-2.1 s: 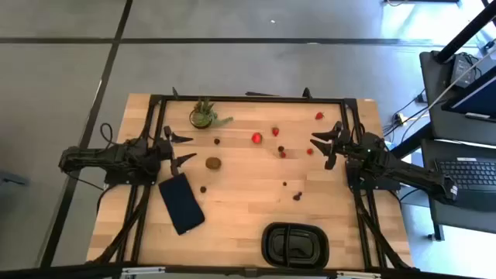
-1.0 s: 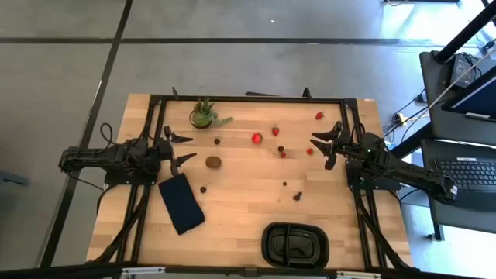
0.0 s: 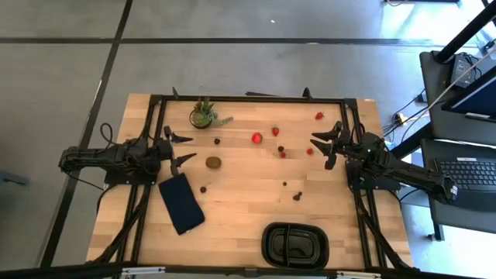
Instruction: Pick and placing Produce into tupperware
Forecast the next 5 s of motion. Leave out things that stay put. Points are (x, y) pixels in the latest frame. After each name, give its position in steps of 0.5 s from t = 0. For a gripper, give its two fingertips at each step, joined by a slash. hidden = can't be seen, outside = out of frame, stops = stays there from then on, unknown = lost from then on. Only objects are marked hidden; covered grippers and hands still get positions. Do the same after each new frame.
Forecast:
robot's right gripper: (310, 140)/(312, 134) (310, 140)/(312, 134) (310, 140)/(312, 134) (310, 140)/(312, 134) (310, 140)/(312, 134) (310, 140)/(311, 135) (310, 141)/(311, 136) (310, 140)/(311, 135) (313, 139)/(314, 133) (308, 141)/(309, 134) (302, 149)/(304, 144)

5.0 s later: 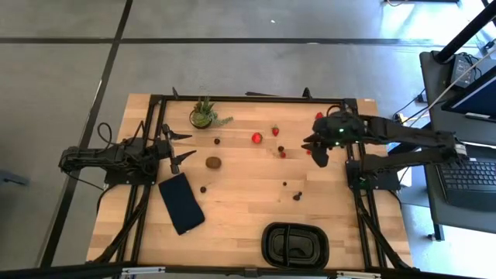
robot's right gripper: (302, 149)/(304, 144) (302, 176)/(303, 171) (303, 196)/(304, 189) (293, 205)/(292, 198) (292, 205)/(291, 198) (290, 205)/(289, 196) (291, 208)/(289, 193) (291, 208)/(289, 193) (296, 207)/(295, 192) stops

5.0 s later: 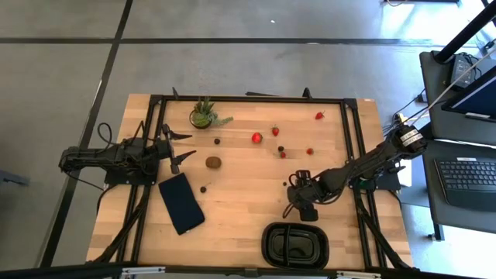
robot's right gripper: (296, 206)/(295, 193) (296, 206)/(295, 193) (296, 206)/(295, 193) (297, 205)/(296, 196) (296, 202)/(296, 197) (290, 204)/(290, 198) (281, 215)/(280, 209) (281, 218)/(281, 213) (286, 232)/(287, 226) (275, 242)/(277, 237) (276, 244)/(278, 239)

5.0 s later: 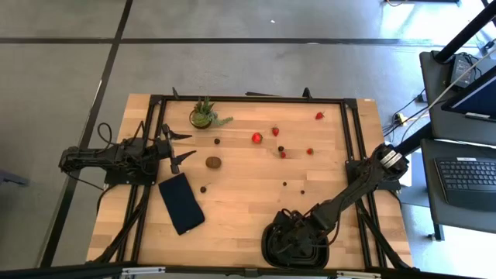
robot's right gripper: (276, 244)/(278, 239) (278, 248)/(281, 242) (275, 243)/(279, 237) (283, 207)/(288, 200) (276, 180)/(281, 170) (274, 169)/(279, 155) (279, 156)/(285, 143) (283, 142)/(292, 132) (282, 150)/(290, 139) (278, 150)/(286, 140) (278, 154)/(285, 144)

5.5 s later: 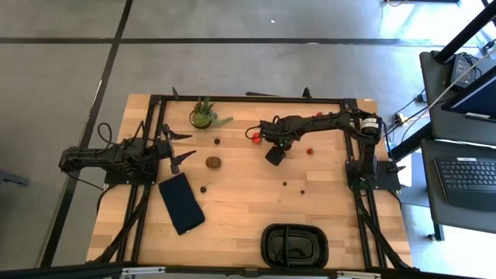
robot's right gripper: (279, 152)/(283, 146) (280, 151)/(283, 147) (279, 150)/(282, 146) (276, 199)/(279, 194) (266, 239)/(269, 234) (271, 243)/(276, 238) (272, 244)/(276, 238) (272, 244)/(276, 238) (271, 246)/(277, 237) (273, 245)/(282, 232) (290, 209)/(302, 198)

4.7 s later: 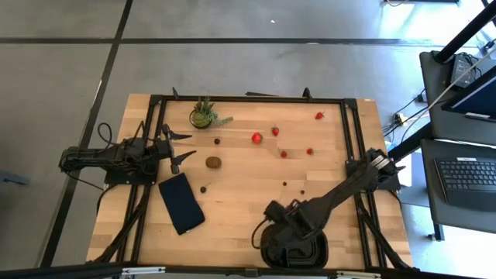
robot's right gripper: (271, 233)/(281, 220) (297, 201)/(310, 191) (310, 191)/(323, 182) (303, 194)/(314, 186) (298, 196)/(308, 190) (298, 197)/(308, 191) (299, 194)/(307, 189) (298, 194)/(306, 189) (299, 193)/(306, 189) (300, 193)/(307, 189) (303, 191)/(306, 190)

